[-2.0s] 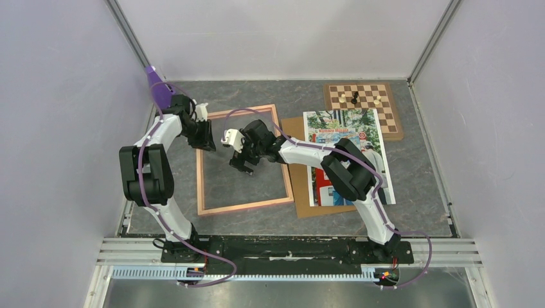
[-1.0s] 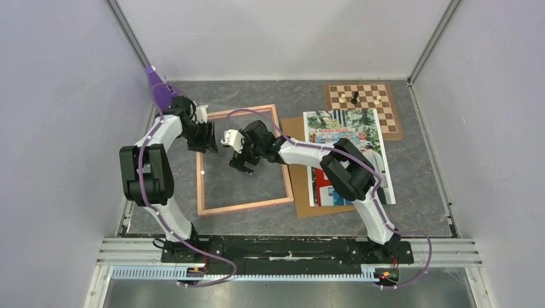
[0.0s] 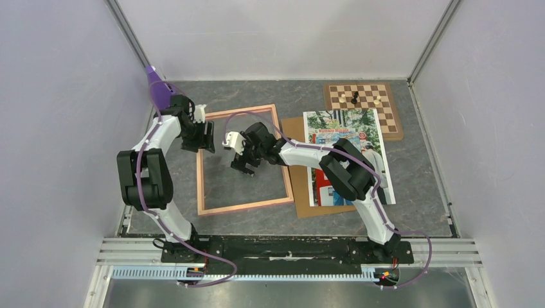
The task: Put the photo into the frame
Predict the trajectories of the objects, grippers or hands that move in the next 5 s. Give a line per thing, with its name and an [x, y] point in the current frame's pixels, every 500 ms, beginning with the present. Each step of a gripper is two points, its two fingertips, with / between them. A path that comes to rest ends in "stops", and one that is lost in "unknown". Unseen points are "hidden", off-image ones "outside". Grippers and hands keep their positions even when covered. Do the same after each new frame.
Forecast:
printed photo: [346, 157] [346, 157] [346, 157] [346, 157] [346, 157] [346, 157] [346, 157] [346, 157] [348, 156] [349, 155] [353, 146]
robot's left gripper: [199, 151]/[214, 151] [198, 149]/[214, 149] [194, 142]/[210, 143] [191, 152]/[208, 153] [194, 150]/[211, 151] [208, 145]/[224, 148] [213, 144]/[229, 148] [214, 143]/[230, 147] [213, 143]/[229, 147] [213, 143]/[229, 147] [223, 133]/[239, 138]
robot's right gripper: [241, 171]/[246, 151] [241, 171]/[247, 150] [242, 149]/[252, 128] [299, 138]/[317, 120] [351, 156]/[374, 146] [376, 151]/[397, 149] [375, 146]/[391, 145] [372, 150]/[382, 150] [379, 145]/[382, 145] [382, 145]/[383, 145] [387, 134]/[388, 134]

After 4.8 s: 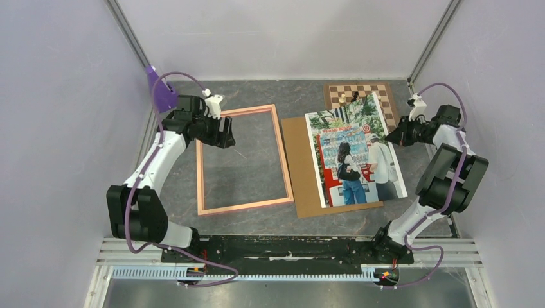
printed photo: [353, 151] [353, 135] [329, 121] [314, 126] [309, 128] [307, 129] [307, 128] [309, 127] [311, 127] [310, 127] [287, 122]
robot's left gripper: [218, 138]/[235, 143] [245, 120]/[262, 125] [273, 100]/[291, 99] [297, 92]/[316, 86] [302, 97]/[319, 90] [306, 101]/[317, 97] [311, 101]/[315, 99] [312, 102]/[314, 102] [313, 101]/[313, 101] [309, 101]/[309, 101] [288, 101]/[288, 101]
robot's right gripper: [386, 137]/[386, 137] [382, 119]/[382, 119] [351, 108]/[351, 108] [322, 104]/[322, 104] [314, 107]/[314, 107] [313, 107]/[313, 107] [311, 109]/[311, 109] [304, 114]/[305, 113] [301, 119]/[310, 112] [297, 121]/[318, 105] [326, 104]/[352, 92]

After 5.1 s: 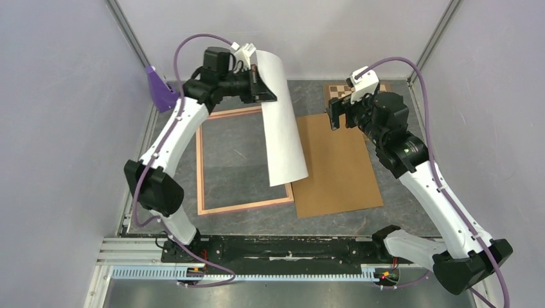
printed photo: [280, 120] [256, 133] [240, 149] [227, 146] [232, 154] [236, 156] [240, 156] stops
robot's left gripper: [277, 98]/[277, 98] [235, 118]/[235, 118] [212, 133]/[212, 133] [204, 129]/[204, 129] [206, 137]/[206, 137] [210, 138]/[210, 138] [214, 138]/[214, 138] stops
robot's right gripper: [327, 107]/[353, 95] [325, 113]/[350, 101] [323, 116]/[346, 104] [322, 117]/[346, 106] [320, 122]/[343, 110] [314, 128]/[335, 116] [310, 131]/[331, 118] stops

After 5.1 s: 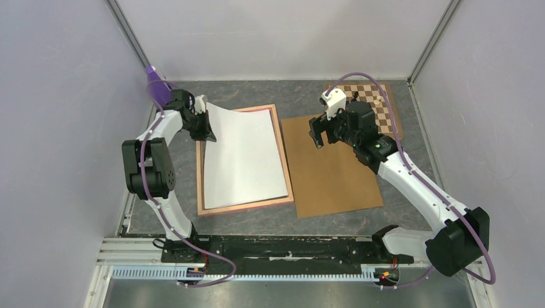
robot's left gripper: [216, 140]/[216, 140] [214, 140]/[216, 140] [210, 141]/[218, 139] [210, 145]/[222, 143] [204, 146]/[220, 143] [197, 137]/[215, 135] [220, 148]/[237, 151] [226, 151]/[243, 156] [225, 153]/[242, 158] stops
robot's right gripper: [310, 132]/[329, 119] [310, 132]/[329, 119] [310, 132]/[329, 119] [310, 132]/[329, 119] [310, 132]/[330, 119] [310, 132]/[330, 118] [312, 140]/[331, 126] [321, 146]/[340, 132] stops

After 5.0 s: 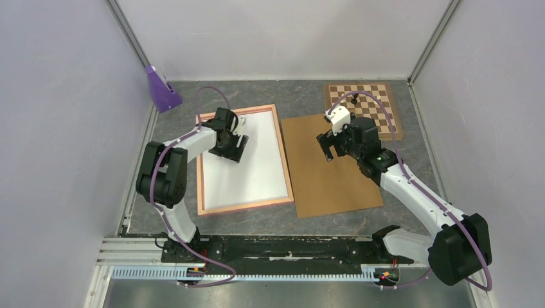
robot's left gripper: [222, 155]/[238, 161] [221, 155]/[237, 160] [221, 155]/[238, 160] [220, 152]/[237, 158] [220, 140]/[238, 146] [224, 139]/[242, 145] [225, 139]/[243, 146] [228, 138]/[245, 145] stops
robot's right gripper: [321, 145]/[341, 131] [321, 146]/[340, 132] [321, 146]/[340, 132] [325, 146]/[345, 133] [343, 146]/[365, 138] [357, 159]/[377, 153] [355, 160]/[371, 154] [357, 157]/[370, 151] [353, 153]/[361, 147] [353, 152]/[358, 148] [355, 156]/[357, 155]

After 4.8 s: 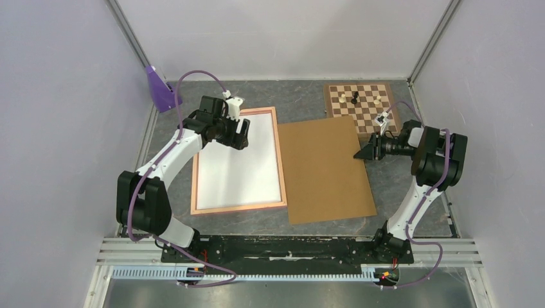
brown backing board: [324, 169] [328, 166] [334, 161] [334, 154] [335, 143] [338, 134] [331, 135] [329, 139] [325, 144] [321, 147] [314, 145]
robot's left gripper: [230, 137]/[247, 144] [231, 137]/[248, 144] [237, 133]/[254, 140] [243, 128]/[259, 136] [255, 112]/[271, 118] [269, 92]/[285, 86] [282, 99]/[297, 89] [292, 104]/[305, 92] [297, 116]/[305, 108] [298, 120]/[302, 116] [291, 120]/[292, 119]
robot's right gripper: [354, 156]/[357, 154] [360, 152]/[362, 151] [365, 140]/[367, 139] [361, 127]/[363, 126] [350, 115]/[351, 114] [329, 95]/[329, 94] [321, 99]/[321, 99] [310, 109]/[310, 109] [304, 114]/[304, 114] [298, 125]/[313, 110] [314, 114]/[333, 98]

